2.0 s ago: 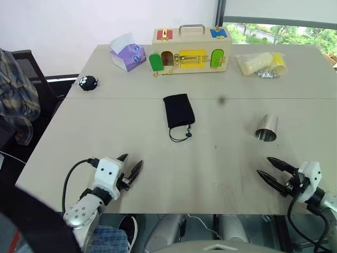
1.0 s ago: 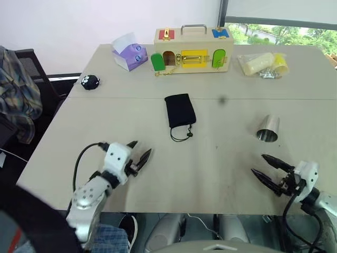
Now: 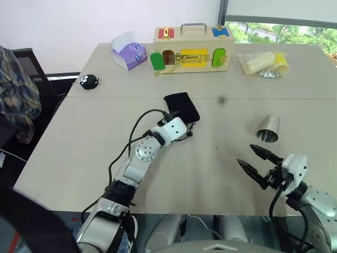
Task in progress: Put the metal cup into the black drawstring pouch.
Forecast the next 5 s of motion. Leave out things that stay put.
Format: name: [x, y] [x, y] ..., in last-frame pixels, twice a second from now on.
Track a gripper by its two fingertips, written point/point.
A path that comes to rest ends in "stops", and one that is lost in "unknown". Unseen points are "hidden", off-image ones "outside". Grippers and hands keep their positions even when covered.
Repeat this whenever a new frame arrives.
black drawstring pouch: [182, 109] [182, 109] [182, 109] [182, 109] [182, 108] [181, 105] [183, 100] [186, 86] [188, 89] [195, 89] [206, 91]
metal cup: [267, 128] [267, 128] [267, 128] [267, 128] [267, 128] [267, 128] [267, 128] [267, 127] [260, 122] [239, 112] [216, 106]
left gripper: [179, 111]/[189, 121] [180, 111]/[192, 121] [180, 110]/[190, 120] [182, 111]/[190, 120] [181, 110]/[187, 118] [179, 107]/[183, 112] [177, 100]/[181, 103] [184, 83]/[185, 86] [188, 85]/[189, 88] [194, 87]/[195, 90] [204, 93]/[205, 95]
right gripper: [236, 159]/[249, 144] [237, 161]/[250, 147] [239, 159]/[251, 145] [240, 159]/[253, 145] [242, 158]/[255, 145] [243, 158]/[257, 145] [248, 155]/[263, 144] [268, 137]/[285, 131] [265, 130]/[270, 127] [246, 120]/[251, 117] [225, 112]/[230, 109]

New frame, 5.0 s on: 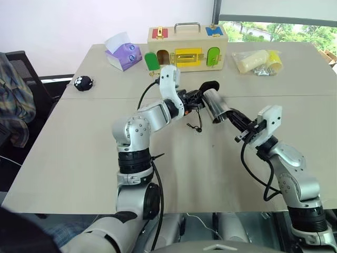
black drawstring pouch: [206, 91] [202, 92] [202, 93] [201, 88] [196, 95] [195, 94] [191, 94] [189, 94] [194, 92] [199, 95] [197, 98]
left gripper: [204, 93]/[205, 95] [210, 95]/[211, 98] [213, 100]/[214, 102] [213, 100]/[214, 102] [193, 83]/[194, 86] [189, 83]/[191, 85] [184, 82]/[186, 84] [182, 84]/[184, 86] [186, 85]/[188, 88] [190, 64]/[199, 66] [199, 59]/[206, 64]
right gripper: [225, 112]/[230, 109] [226, 111]/[230, 108] [215, 104]/[218, 101] [211, 98]/[215, 94] [216, 115]/[230, 110] [188, 121]/[199, 115] [184, 118]/[190, 114] [192, 105]/[195, 103] [238, 48]/[241, 46] [208, 42]/[210, 38] [199, 45]/[201, 41]

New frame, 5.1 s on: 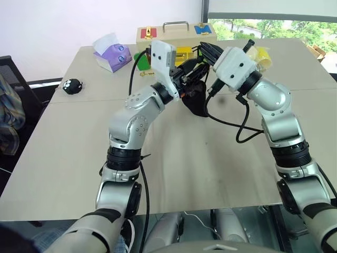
black drawstring pouch: [196, 98] [194, 99] [191, 101] [188, 103] [189, 103] [190, 102] [189, 104] [187, 105] [193, 101] [199, 96] [202, 94]
left gripper: [201, 59]/[207, 64] [198, 59]/[207, 65] [195, 59]/[205, 65] [195, 58]/[204, 65] [197, 59]/[203, 64] [195, 54]/[199, 58] [193, 55]/[202, 62] [192, 55]/[205, 65] [198, 60]/[207, 68] [204, 65]/[209, 70] [206, 71]/[210, 73]
right gripper: [199, 46]/[201, 42] [200, 46]/[202, 42] [201, 47]/[203, 43] [199, 50]/[202, 47] [197, 50]/[199, 47] [196, 51]/[198, 47] [198, 52]/[200, 48] [200, 53]/[202, 50] outside outside outside

